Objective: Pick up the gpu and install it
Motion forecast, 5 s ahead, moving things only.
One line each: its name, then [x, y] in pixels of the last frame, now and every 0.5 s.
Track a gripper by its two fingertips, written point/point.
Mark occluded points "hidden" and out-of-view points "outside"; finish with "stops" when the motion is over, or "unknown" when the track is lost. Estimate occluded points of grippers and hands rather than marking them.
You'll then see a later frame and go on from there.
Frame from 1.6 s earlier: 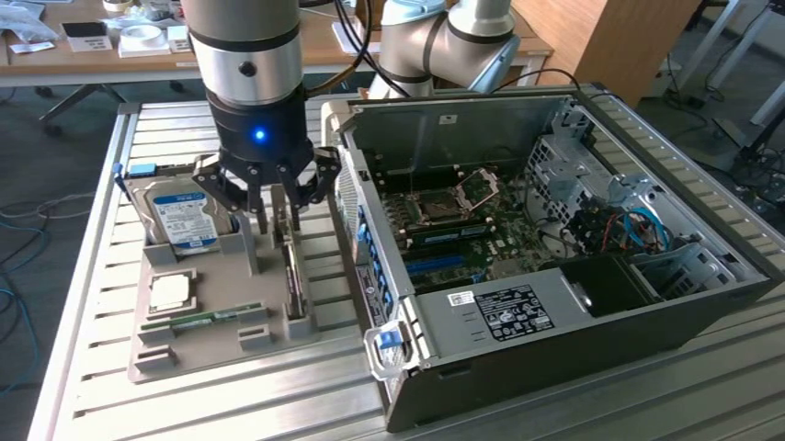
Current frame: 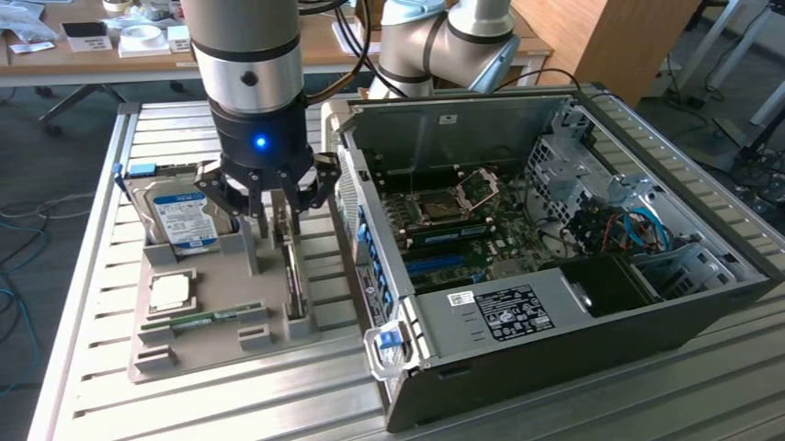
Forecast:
gripper: [296, 231]/[268, 233] [297, 231]/[268, 234] [298, 231]/[270, 234] [299, 233]/[271, 236] [301, 235]/[273, 238] [302, 240]/[274, 243] [303, 246]/[275, 249] [303, 250]/[276, 254] stops

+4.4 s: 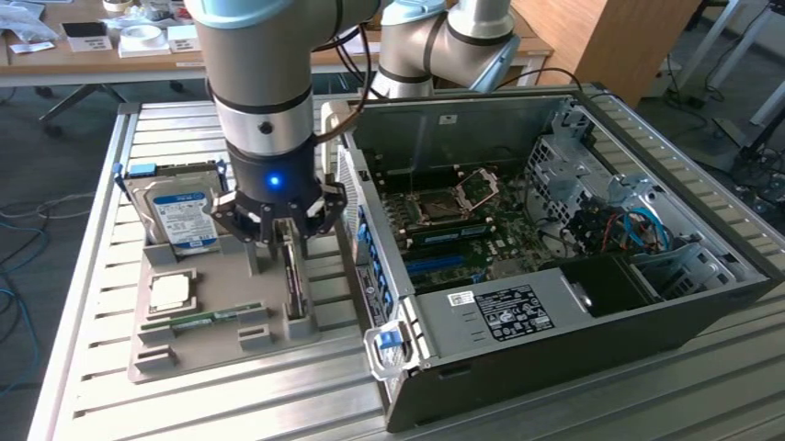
gripper: [304, 253]/[277, 256] [305, 254]/[278, 258] [305, 256]/[278, 260] [305, 258]/[278, 263] [305, 261]/[279, 266] [304, 263]/[278, 268] stops

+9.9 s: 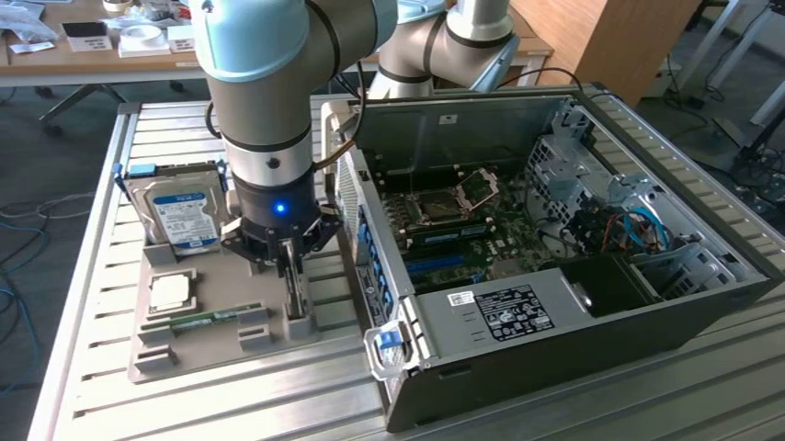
graphics card: [291, 267] [291, 266] [290, 264] [290, 261] [289, 258] [289, 255] [288, 252] [288, 248] [288, 245] stops
gripper: [298, 269]/[284, 272] [298, 269]/[284, 271] [298, 266]/[284, 268] [297, 261]/[283, 264] [296, 256]/[282, 258] [296, 251]/[282, 254] [296, 248]/[281, 250] [295, 244]/[280, 246] [295, 240]/[280, 242] stops

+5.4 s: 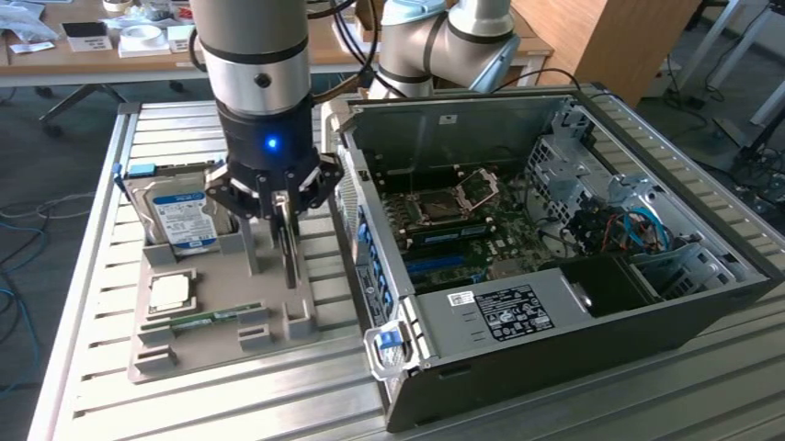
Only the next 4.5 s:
graphics card: [287, 238] [286, 235] [286, 234] [286, 231] [286, 229] [285, 226] [285, 224] stops
gripper: [294, 232]/[279, 235] [294, 230]/[278, 232] [293, 227]/[278, 229] [293, 225]/[277, 227] [293, 222]/[277, 224] [292, 218]/[276, 220] [292, 215]/[276, 218] stops

